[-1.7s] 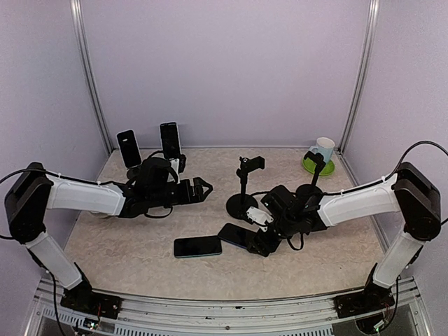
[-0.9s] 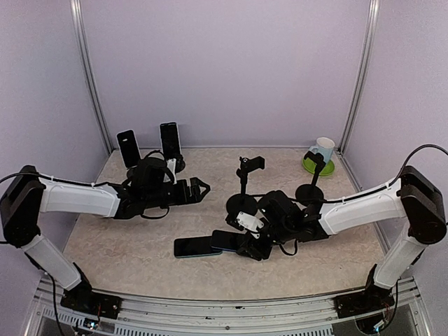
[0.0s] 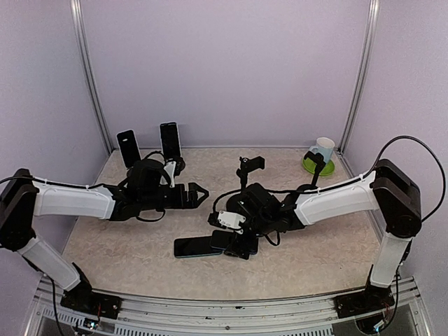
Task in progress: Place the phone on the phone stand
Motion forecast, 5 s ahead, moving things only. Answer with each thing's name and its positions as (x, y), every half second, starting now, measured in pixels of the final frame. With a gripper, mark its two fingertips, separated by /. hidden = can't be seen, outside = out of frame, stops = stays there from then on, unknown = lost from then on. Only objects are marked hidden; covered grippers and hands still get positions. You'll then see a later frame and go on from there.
dark blue phone: (234, 242) (234, 242) (234, 242) (238, 240) (236, 230) (234, 223) (233, 221) (232, 219) (228, 211) (218, 193) (213, 182)
robot's left gripper: (186, 195)/(207, 194) (185, 196)/(206, 196) (186, 198)/(206, 198) (186, 199)/(206, 197) (196, 202)/(212, 202) (212, 214)/(223, 215) (224, 217)/(229, 217) (229, 220)/(230, 220) (223, 217)/(223, 217) (207, 191)/(208, 192) (203, 185)/(203, 186)
robot's right gripper: (226, 253)/(233, 226) (231, 256)/(236, 231) (228, 253)/(231, 235) (231, 252)/(234, 234) (227, 240)/(233, 218) (229, 233)/(237, 209) (226, 232)/(235, 208) (227, 232)/(235, 207) (221, 230)/(236, 195) (244, 191)/(258, 162) (246, 192)/(247, 177)

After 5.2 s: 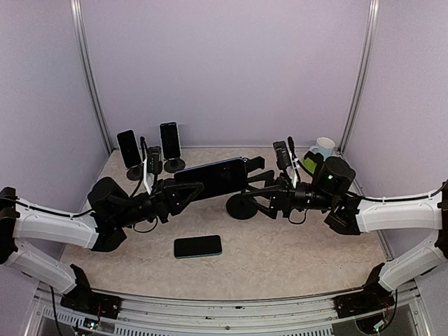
dark blue phone: (211, 180) (211, 180) (209, 181) (213, 185) (223, 210) (226, 218) (227, 224) (227, 225) (226, 210) (225, 206) (226, 206)
robot's left gripper: (202, 184)/(202, 185) (202, 184)/(202, 185) (202, 185)/(202, 186) (184, 167)/(183, 186) (207, 189)/(207, 207) (221, 212)/(221, 224) (224, 221)/(224, 226) (225, 222)/(225, 223) (220, 209)/(220, 210) (222, 204)/(222, 205) (222, 205)/(222, 206)
robot's right gripper: (243, 196)/(242, 183) (241, 190)/(237, 180) (235, 182)/(234, 181) (237, 181)/(237, 179) (246, 204)/(246, 202) (246, 216)/(245, 214) (245, 216)/(245, 214) (243, 215)/(241, 204) (237, 202)/(237, 192) (228, 187)/(225, 180) (225, 180)/(224, 177)

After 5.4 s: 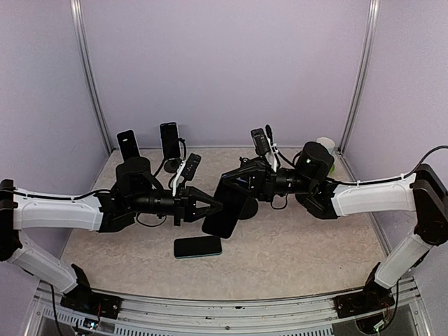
dark blue phone: (225, 206) (238, 203) (270, 195) (285, 199) (287, 201) (285, 202) (278, 201) (274, 199) (268, 196) (259, 196) (252, 204)
black clamp phone stand: (244, 190) (244, 190) (244, 190) (244, 190) (244, 191) (243, 194) (243, 210) (243, 215) (244, 218) stops
robot's left gripper: (222, 205)/(222, 206) (209, 183)/(215, 198) (209, 159)/(225, 165) (235, 161)/(249, 166) (245, 167)/(250, 169) (242, 173)/(246, 176) (239, 191)/(242, 196) (239, 196)/(242, 201) (242, 198)/(244, 203) stops
robot's right gripper: (223, 181)/(223, 179) (233, 177)/(233, 176) (267, 166)/(268, 164) (282, 176)/(283, 175) (284, 175)/(285, 174) (279, 178)/(281, 177) (272, 177)/(273, 176) (268, 178)/(268, 176) (263, 175)/(263, 173) (257, 173)/(255, 170) (252, 185)/(249, 183)

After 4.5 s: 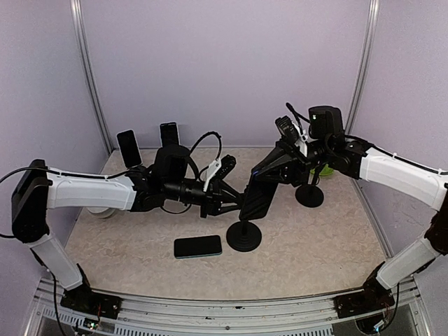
dark blue phone: (258, 196) (251, 204) (246, 209) (246, 210) (245, 210) (245, 211) (244, 205) stops
robot's left gripper: (243, 200)/(244, 205) (245, 198)/(245, 204) (243, 198)/(243, 203) (241, 199)/(240, 205) (238, 198)/(238, 204) (238, 198)/(237, 204) (237, 198)/(237, 204) (237, 199)/(236, 205) (237, 198)/(236, 204) (236, 196)/(236, 202) (233, 196)/(233, 203)
robot's right gripper: (256, 176)/(254, 173) (250, 185)/(247, 183) (238, 192)/(236, 190) (238, 195)/(236, 193) (238, 197)/(236, 194) (238, 197)/(236, 195) (240, 189)/(238, 186) (240, 185)/(238, 183) (237, 191)/(236, 189) stops

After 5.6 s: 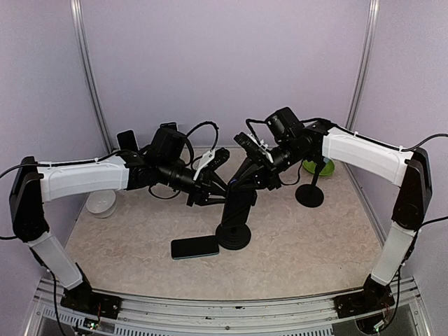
robot's left gripper: (231, 194)/(231, 200) (229, 193)/(229, 199) (225, 193)/(226, 199) (226, 193)/(227, 198) (228, 193)/(229, 198) (229, 194)/(230, 199) (226, 198)/(228, 203) (225, 199)/(226, 204) (225, 199)/(226, 204) (224, 198)/(226, 204) (224, 197)/(227, 208)
robot's right gripper: (235, 189)/(233, 187) (235, 188)/(233, 186) (238, 186)/(237, 184) (236, 185)/(236, 183) (236, 184)/(236, 182) (237, 185)/(235, 178) (241, 181)/(239, 165) (252, 193)/(253, 177) (252, 195)/(254, 181) (252, 199)/(254, 186) (249, 202)/(250, 190)

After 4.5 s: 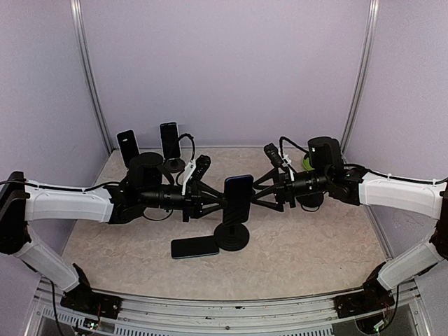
dark blue phone: (237, 200) (246, 204) (247, 206) (246, 204) (246, 203) (246, 204) (246, 203) (242, 191) (231, 170) (228, 158) (233, 151)
black clamp phone stand: (234, 220) (236, 222) (236, 223) (236, 222) (236, 222) (236, 222) (238, 222) (238, 210) (230, 188) (229, 175) (233, 168)
robot's left gripper: (224, 198)/(226, 204) (224, 197)/(227, 208) (225, 197)/(229, 211) (230, 197)/(235, 210) (233, 201)/(236, 209) (234, 203)/(236, 209) (234, 203)/(237, 209) (230, 191)/(232, 196) (218, 170)/(221, 174) (221, 152)/(224, 158) (222, 146)/(228, 154)
robot's right gripper: (252, 199)/(254, 186) (249, 202)/(250, 190) (249, 205)/(250, 193) (250, 205)/(251, 193) (253, 212)/(254, 200) (255, 212)/(255, 203) (255, 208)/(255, 202) (250, 194)/(251, 189) (237, 172)/(239, 167) (235, 157)/(237, 153) (241, 152)/(244, 149)

